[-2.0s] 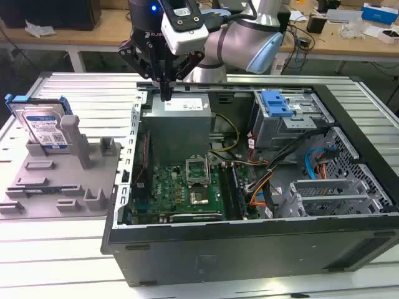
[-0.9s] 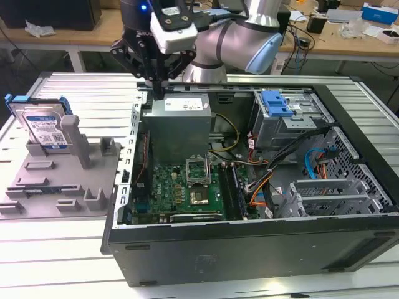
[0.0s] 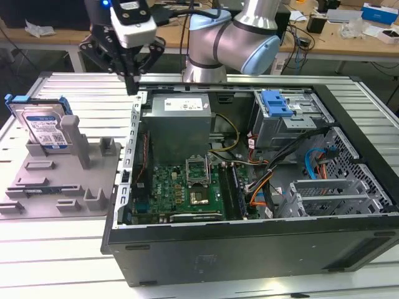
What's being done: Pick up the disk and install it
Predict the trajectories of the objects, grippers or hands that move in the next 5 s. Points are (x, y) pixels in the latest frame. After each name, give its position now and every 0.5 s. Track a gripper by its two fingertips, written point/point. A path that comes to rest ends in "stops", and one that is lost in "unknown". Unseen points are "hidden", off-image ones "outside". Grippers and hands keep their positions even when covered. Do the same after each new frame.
gripper: (130, 91)/(130, 91) (115, 88)/(114, 88) (102, 86)/(101, 86) (86, 84)/(86, 84) (69, 84)/(69, 84) (58, 82)/(58, 82) (51, 79)/(51, 79) stops

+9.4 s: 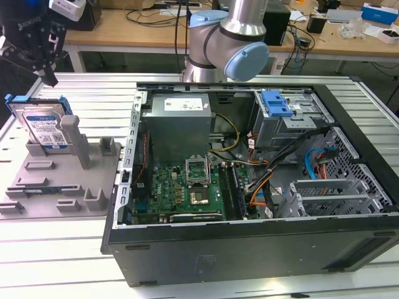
gripper: (48, 83)/(47, 83) (48, 84)/(48, 84) (49, 84)/(49, 84) (51, 82)/(47, 87) (52, 78)/(45, 90) (52, 77)/(44, 90) (53, 77)/(44, 90) (53, 77)/(45, 90) (50, 75)/(42, 88) (37, 76)/(28, 89) (29, 77)/(19, 89)

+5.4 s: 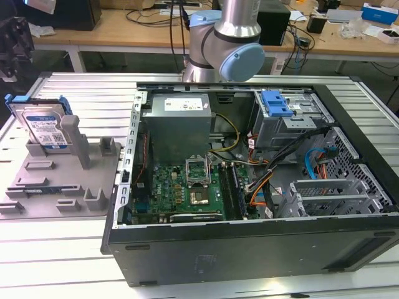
gripper: (27, 77)/(17, 90) (25, 81)/(15, 94) (22, 83)/(13, 96) (22, 85)/(13, 98) (23, 86)/(14, 99) (24, 88)/(15, 101) (24, 90)/(16, 103) (24, 92)/(16, 105) (25, 94)/(16, 108) (25, 96)/(17, 110) (26, 98)/(18, 112)

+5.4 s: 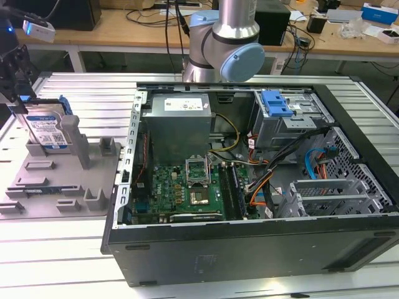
gripper: (27, 99)/(19, 113) (28, 101)/(20, 114) (27, 102)/(19, 115) (28, 103)/(20, 116) (28, 104)/(21, 117) (28, 106)/(22, 117) stops

